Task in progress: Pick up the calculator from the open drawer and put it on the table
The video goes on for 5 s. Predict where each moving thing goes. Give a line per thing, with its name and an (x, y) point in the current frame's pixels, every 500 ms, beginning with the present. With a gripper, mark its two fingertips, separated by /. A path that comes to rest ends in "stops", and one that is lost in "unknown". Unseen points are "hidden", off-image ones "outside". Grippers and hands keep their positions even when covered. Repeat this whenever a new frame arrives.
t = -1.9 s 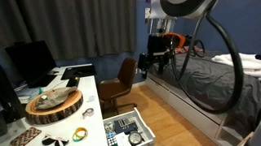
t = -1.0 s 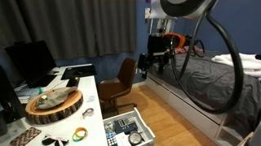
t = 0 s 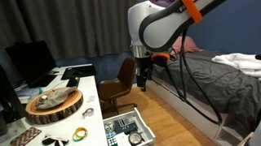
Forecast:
gripper: (149, 80)/(144, 90) (140, 86)/(138, 96) (138, 88)/(138, 98) (137, 89)/(138, 99) (130, 100)/(134, 109) (129, 108)/(134, 116) (127, 112)/(132, 120) (126, 114)/(131, 122) stops

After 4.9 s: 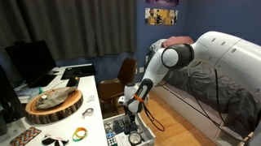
grey calculator: (126, 122) (126, 122) (126, 122) (126, 122) (126, 122) (126, 122) (124, 121) (125, 120) (126, 117) (124, 112) (122, 109)
gripper: (127, 115)/(131, 122) (127, 115)/(132, 122) (126, 116)/(131, 123) (126, 116)/(131, 123) (125, 117)/(131, 124) (126, 117)/(130, 123) (125, 117)/(130, 123) (123, 116)/(128, 121) (127, 114)/(132, 119) (126, 110)/(130, 115) (123, 106)/(127, 111)

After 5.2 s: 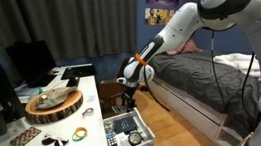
grey calculator: (122, 109) (122, 108) (116, 106) (107, 111) (101, 115) (96, 119) (91, 120) (87, 119) stops
gripper: (123, 107)/(128, 112) (123, 106)/(128, 112) (118, 103)/(123, 109) (109, 107)/(111, 115) (107, 111)/(107, 119) (101, 115)/(100, 123) (95, 115)/(94, 123) (92, 115)/(90, 122) (90, 112)/(88, 121) (90, 108)/(88, 117) (95, 96)/(93, 105)

